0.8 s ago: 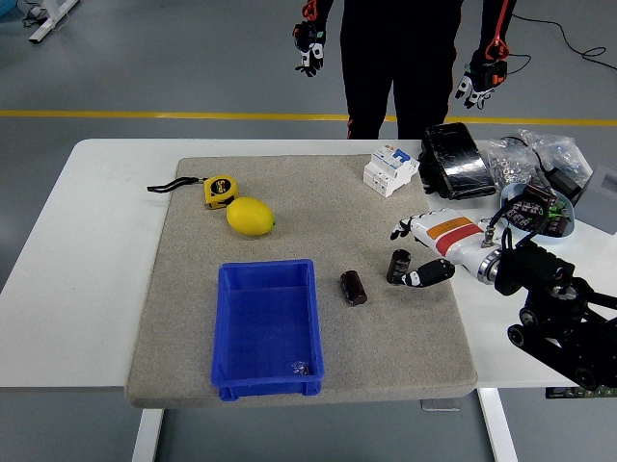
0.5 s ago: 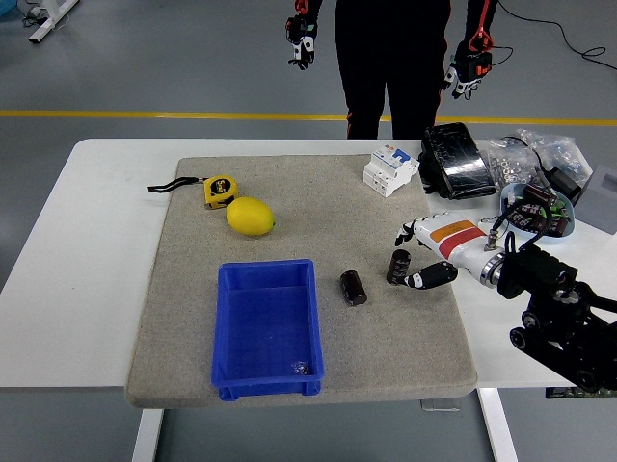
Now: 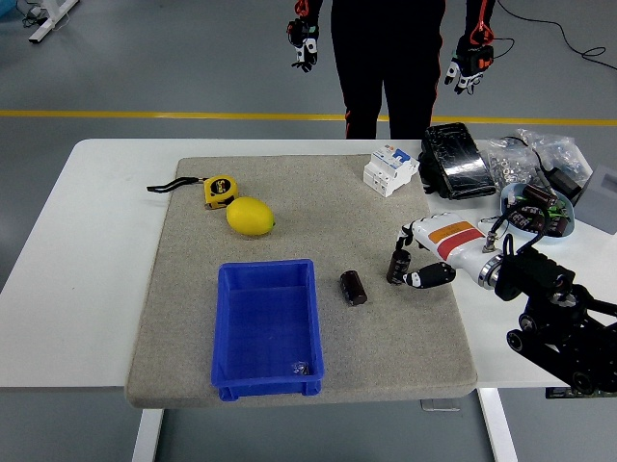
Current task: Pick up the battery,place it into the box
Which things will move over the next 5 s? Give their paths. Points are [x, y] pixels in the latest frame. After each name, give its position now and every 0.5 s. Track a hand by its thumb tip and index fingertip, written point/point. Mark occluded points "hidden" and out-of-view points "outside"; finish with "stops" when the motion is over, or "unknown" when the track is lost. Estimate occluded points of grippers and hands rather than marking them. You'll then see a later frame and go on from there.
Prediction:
black cylindrical battery: [398, 267] [398, 266] [396, 264] [394, 254] [351, 225] [302, 263] [268, 307] [285, 359] stops
white robot hand: [402, 278]/[398, 247] [403, 276]/[401, 246] [402, 273]/[400, 245] [399, 265]/[398, 236] [356, 237]/[355, 205] [309, 273]/[299, 244] [275, 301]/[254, 267] [300, 298]/[264, 240] [347, 301]/[318, 253] [365, 308]/[338, 263] [364, 307]/[344, 270]

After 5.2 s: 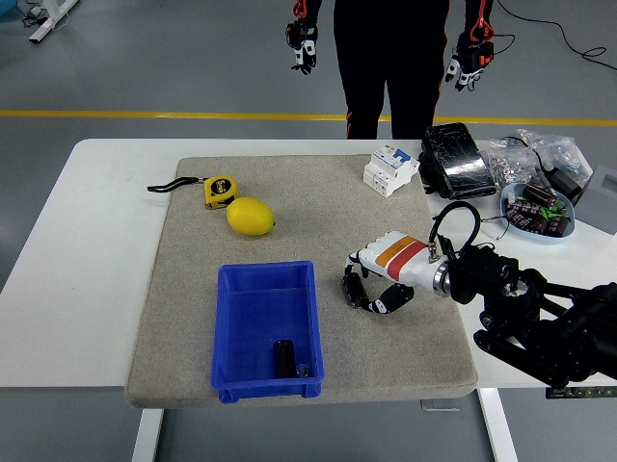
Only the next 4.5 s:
black cylindrical battery: [355, 290] [351, 278] [328, 253] [297, 306] [281, 322] [253, 315] [252, 315] [277, 322] hidden hidden
white robot hand: [364, 306]/[347, 272] [360, 294]/[342, 260] [336, 271]/[317, 231] [304, 315]/[273, 262] [295, 300]/[267, 229] [334, 230]/[335, 157] [383, 180]/[404, 136] [437, 158]/[433, 156] [447, 168]/[429, 171] [448, 168]/[430, 171]
gloved human hand on the left: [313, 64]/[307, 74] [312, 64]/[304, 75] [310, 64]/[302, 74] [308, 64]/[300, 74] [308, 66]/[300, 76] [306, 67]/[295, 80] [309, 62]/[290, 77] [300, 270]/[288, 308] [304, 335]/[298, 371] [303, 332]/[299, 371]
gloved human hand on the right: [446, 81]/[458, 90] [447, 82]/[458, 91] [445, 82]/[456, 91] [444, 82]/[455, 91] [447, 83]/[459, 92] [467, 101]/[478, 110] [480, 114]/[488, 121] [449, 78]/[454, 82] [431, 61]/[437, 60] [431, 71]/[436, 65]

